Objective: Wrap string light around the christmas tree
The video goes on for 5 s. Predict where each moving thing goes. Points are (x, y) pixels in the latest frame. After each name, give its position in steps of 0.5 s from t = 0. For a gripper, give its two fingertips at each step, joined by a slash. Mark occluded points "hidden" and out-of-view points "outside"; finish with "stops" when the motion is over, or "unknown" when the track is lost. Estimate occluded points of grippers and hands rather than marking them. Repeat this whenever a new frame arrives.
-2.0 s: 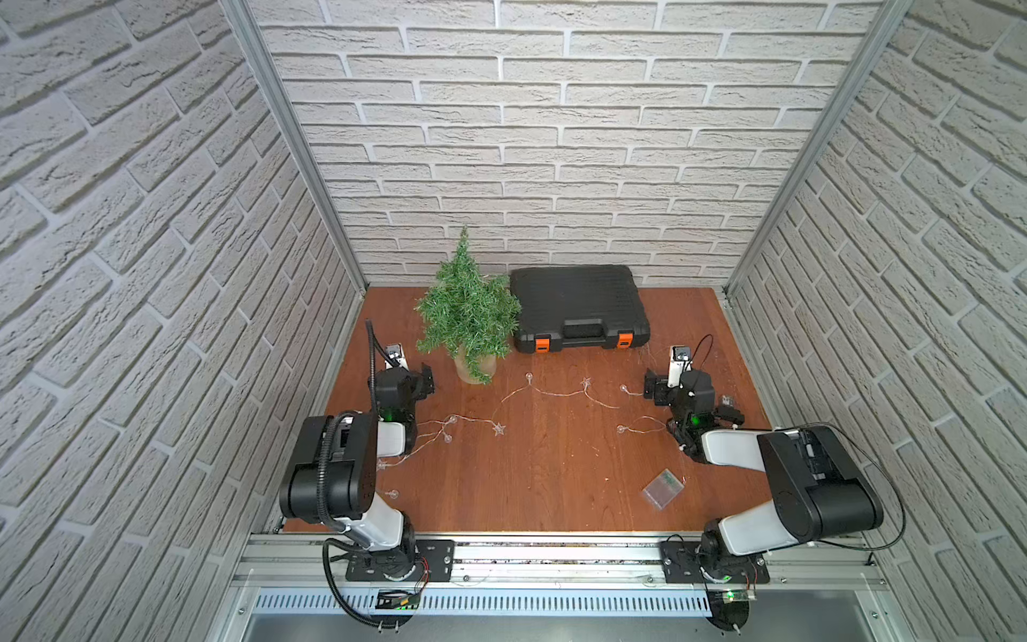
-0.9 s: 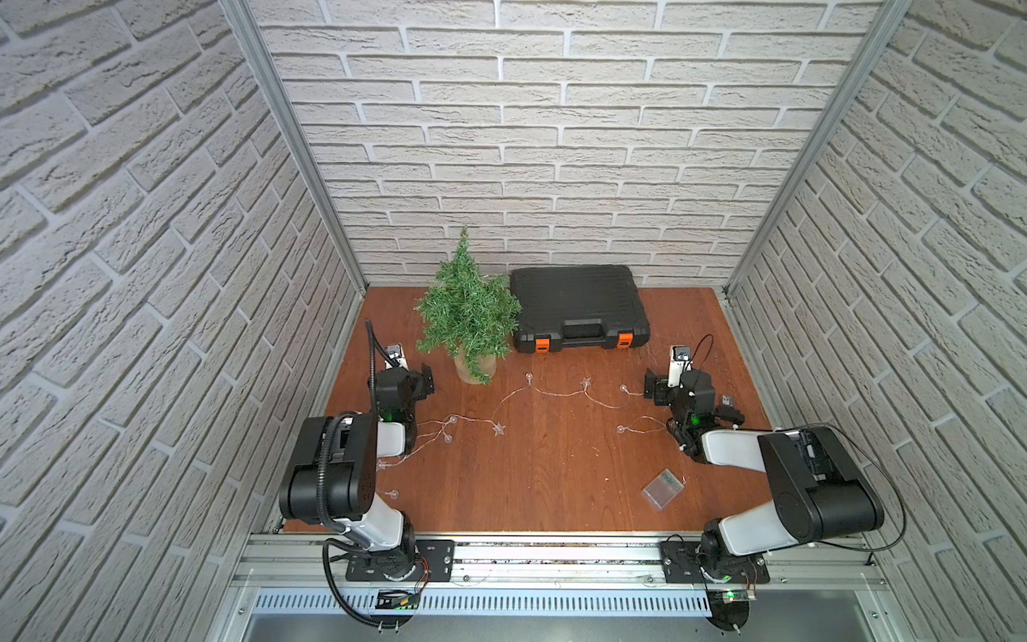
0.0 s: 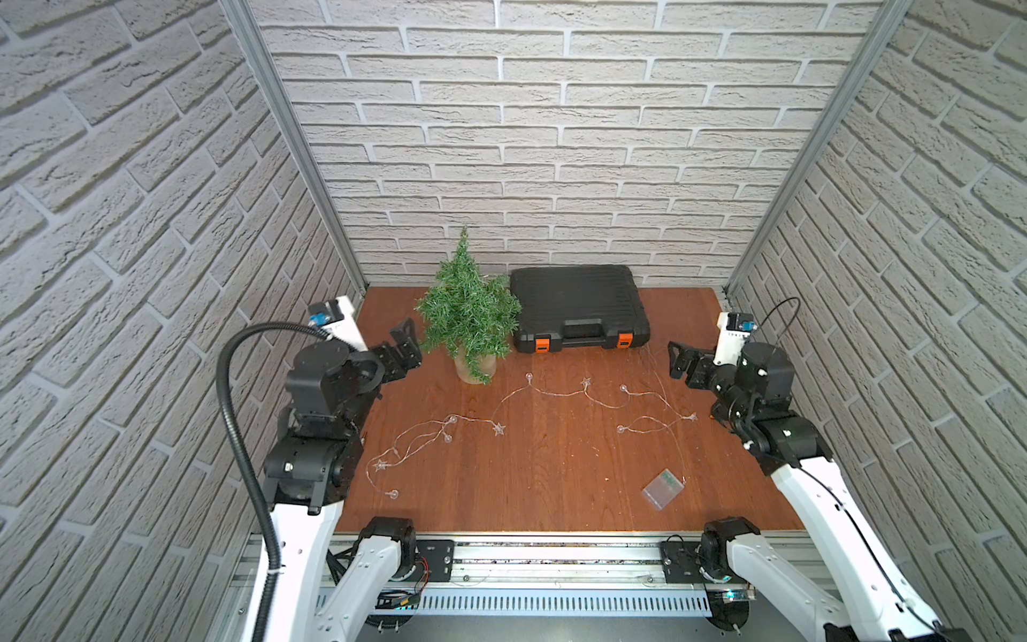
small potted christmas tree: (467, 313) (470, 313) (472, 315) (473, 316) (495, 328) (558, 392) (576, 396) (574, 392) (571, 389) stops
robot's left gripper: (367, 338)/(411, 321) (438, 282)/(484, 287) (456, 257)/(478, 258) (461, 253)/(462, 253) (483, 247)/(484, 247) (562, 318)/(563, 319) (591, 323)/(592, 324) (584, 328)/(585, 328) (572, 308)/(598, 320) (461, 297)/(495, 297) (429, 396)/(457, 386)
robot's right gripper: (671, 343)/(712, 348) (661, 373)/(700, 367) (659, 375)/(697, 366) (661, 363)/(697, 357) (658, 363)/(690, 357) (652, 362)/(681, 357) (654, 364)/(682, 360) (652, 369)/(681, 369) (643, 362)/(672, 364) (628, 359)/(656, 360) (622, 376)/(644, 377)

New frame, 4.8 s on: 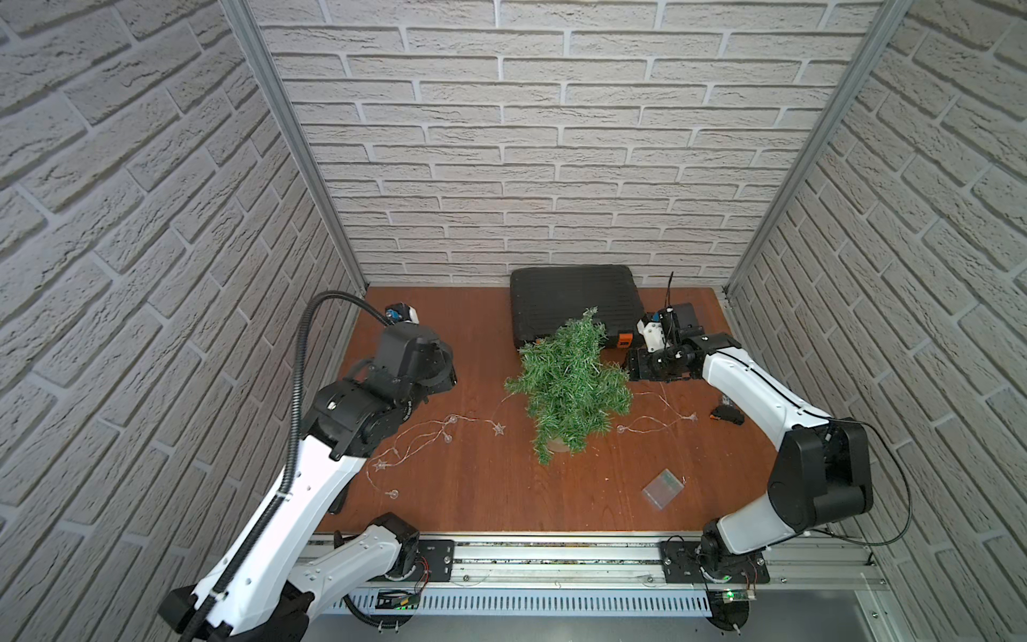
star string light: (533, 412) (533, 412) (533, 412) (533, 412) (533, 412) (533, 412) (534, 412) (534, 411) (534, 408) (536, 401) (539, 387)
robot's left gripper: (420, 363)/(449, 354) (429, 421)/(455, 411) (428, 434)/(451, 424) (429, 440)/(451, 429) (431, 447)/(455, 435) (442, 423)/(467, 419) (437, 417)/(458, 424) (446, 418)/(463, 426) (455, 414)/(462, 417) (456, 406)/(456, 406) (454, 372)/(455, 372)
robot's right gripper: (623, 370)/(647, 370) (619, 385)/(640, 385) (615, 392)/(631, 392) (618, 389)/(631, 388) (621, 391)/(626, 390) (625, 370)/(630, 370) (626, 368)/(631, 368) (627, 367)/(632, 367) (628, 365)/(633, 365) (634, 359)/(639, 359) (646, 331)/(651, 331)

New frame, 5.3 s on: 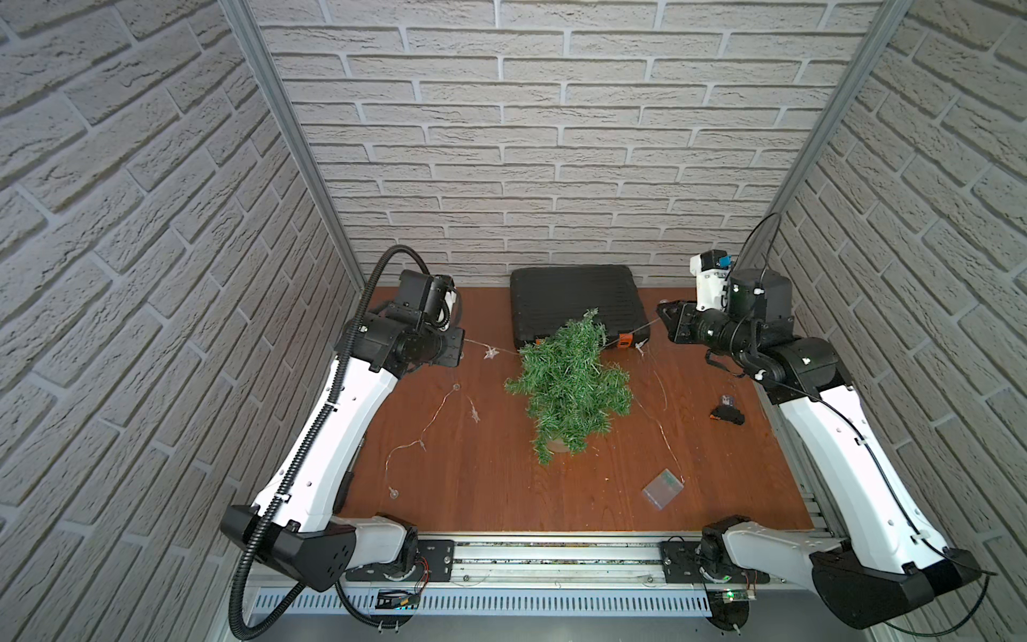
star string light: (541, 377) (546, 364) (548, 359) (550, 355) (547, 341) (545, 341) (545, 347) (545, 362) (543, 397) (542, 411) (542, 411)
robot's left gripper: (449, 345)/(449, 345) (442, 309)/(442, 309) (452, 316)/(452, 316) (451, 308)/(451, 308) (442, 276)/(442, 276) (436, 281)/(436, 281) (441, 261)/(442, 261) (452, 304)/(452, 304) (480, 338)/(480, 338) (491, 353)/(491, 353) (493, 351)/(493, 351)
robot's right gripper: (659, 309)/(665, 309) (672, 283)/(678, 284) (648, 292)/(653, 293) (639, 287)/(644, 288) (639, 263)/(644, 264) (675, 260)/(681, 261) (686, 260)/(691, 261) (676, 321)/(680, 320) (633, 385)/(636, 384) (610, 386)/(619, 384) (628, 388)/(654, 376)

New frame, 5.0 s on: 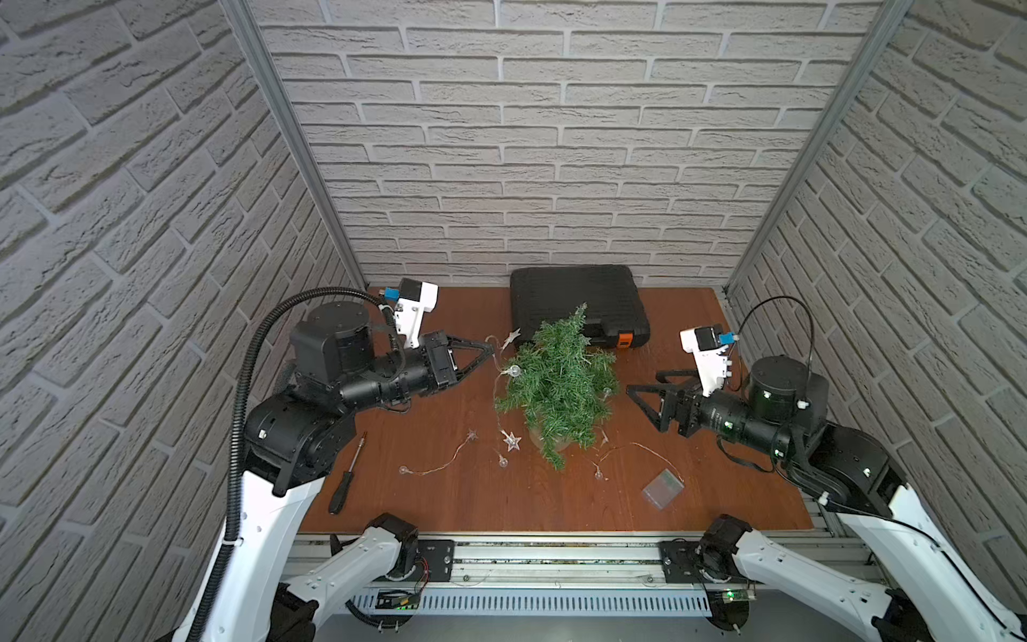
star string light: (542, 411) (544, 409) (544, 409) (546, 406) (546, 406) (547, 407) (550, 408) (562, 421) stops
robot's left gripper: (493, 351)/(493, 351) (499, 352)/(499, 352) (503, 346)/(503, 346) (508, 338)/(508, 338) (509, 335)/(509, 335) (510, 333)/(510, 333) (507, 341)/(508, 340) (480, 358)/(507, 349) (462, 429)/(491, 427) (497, 455)/(523, 468) (509, 443)/(532, 459)
robot's right gripper: (628, 388)/(654, 376) (556, 448)/(575, 416) (497, 435)/(521, 405) (490, 396)/(512, 379) (498, 387)/(512, 377) (505, 376)/(510, 373) (512, 378)/(512, 378) (537, 368)/(537, 368) (543, 367)/(543, 367) (542, 367)/(542, 367) (534, 370)/(534, 370)

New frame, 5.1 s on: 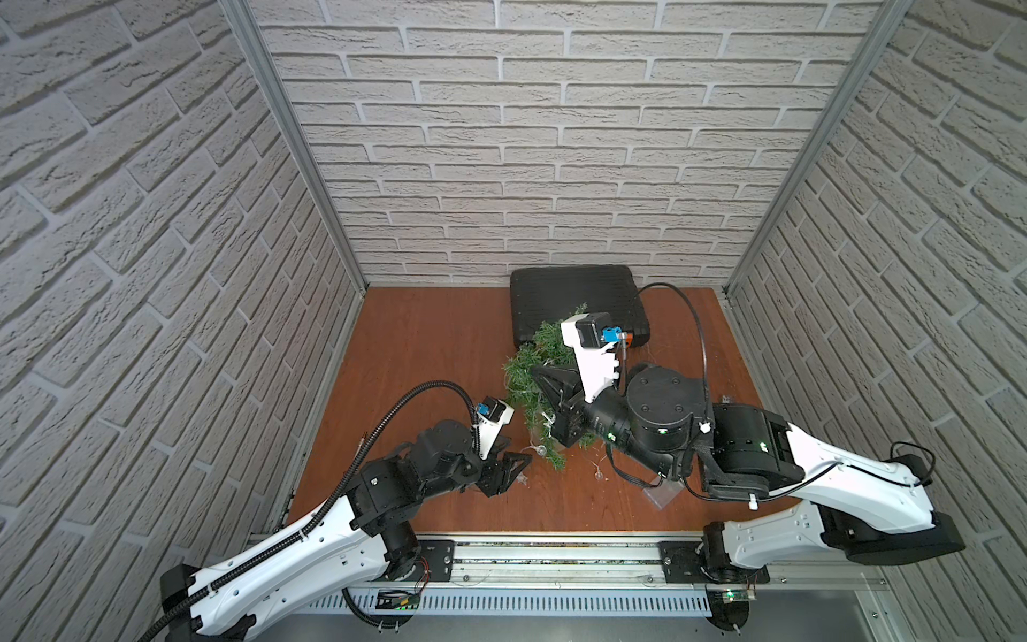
star string light: (568, 424) (563, 424) (556, 428) (569, 430) (587, 432) (605, 428) (621, 413) (629, 401) (628, 395) stops
robot's left gripper: (512, 445)/(531, 458) (516, 445)/(517, 445) (497, 450)/(497, 450) (518, 449)/(518, 449) (607, 471)/(607, 471) (663, 453)/(663, 453) (708, 413)/(708, 413) (739, 368)/(739, 368) (732, 344)/(732, 344) (734, 340)/(734, 340) (731, 332)/(731, 332)
robot's right gripper: (534, 369)/(534, 369) (528, 371)/(528, 371) (531, 392)/(531, 392) (556, 401)/(556, 401) (589, 393)/(596, 390) (632, 389)/(654, 382) (726, 378)/(767, 375) (740, 403)/(776, 395) (689, 414)/(729, 402) (667, 397)/(713, 385) (664, 383)/(706, 376)

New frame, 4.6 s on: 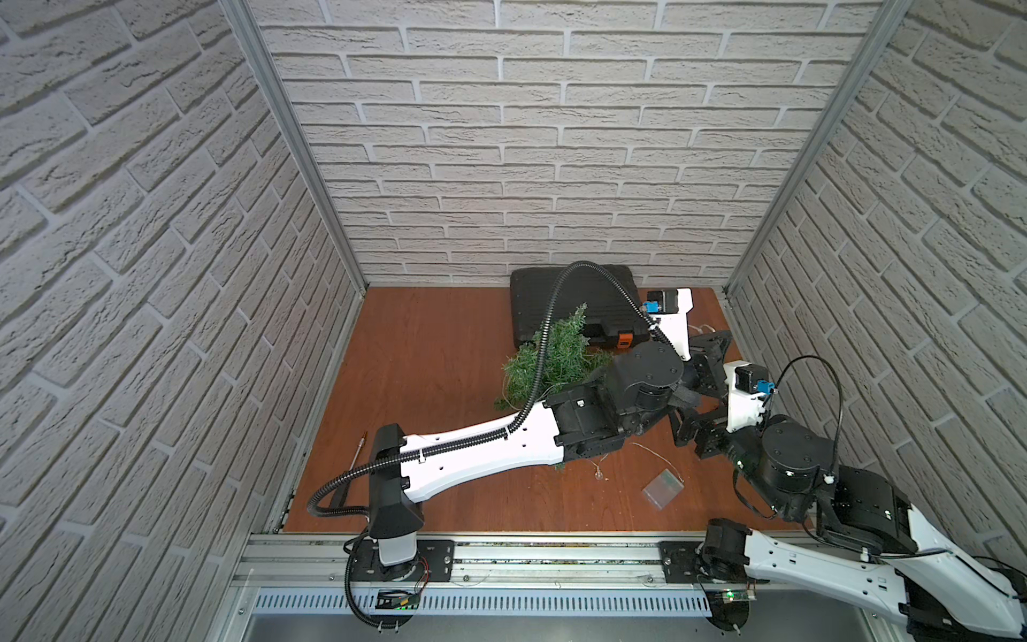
star string light: (626, 393) (624, 392) (623, 390) (621, 389) (619, 386) (615, 380) (606, 374) (597, 371) (591, 369) stops
robot's left gripper: (733, 337)/(733, 337) (729, 330)/(729, 330) (715, 325)/(715, 325) (707, 320)/(707, 320) (695, 325)/(706, 323) (651, 323)/(695, 325) (534, 262)/(562, 256) (507, 268)/(528, 264) (550, 280)/(564, 280) (565, 290)/(578, 295) (572, 289)/(582, 294)
robot's right gripper: (666, 395)/(712, 384) (663, 380)/(703, 374) (665, 375)/(691, 371) (670, 363)/(677, 362) (678, 337)/(678, 337) (663, 293)/(663, 293) (636, 276)/(636, 276) (603, 276)/(603, 276) (578, 271)/(578, 271) (576, 258)/(576, 258) (568, 261)/(568, 261)

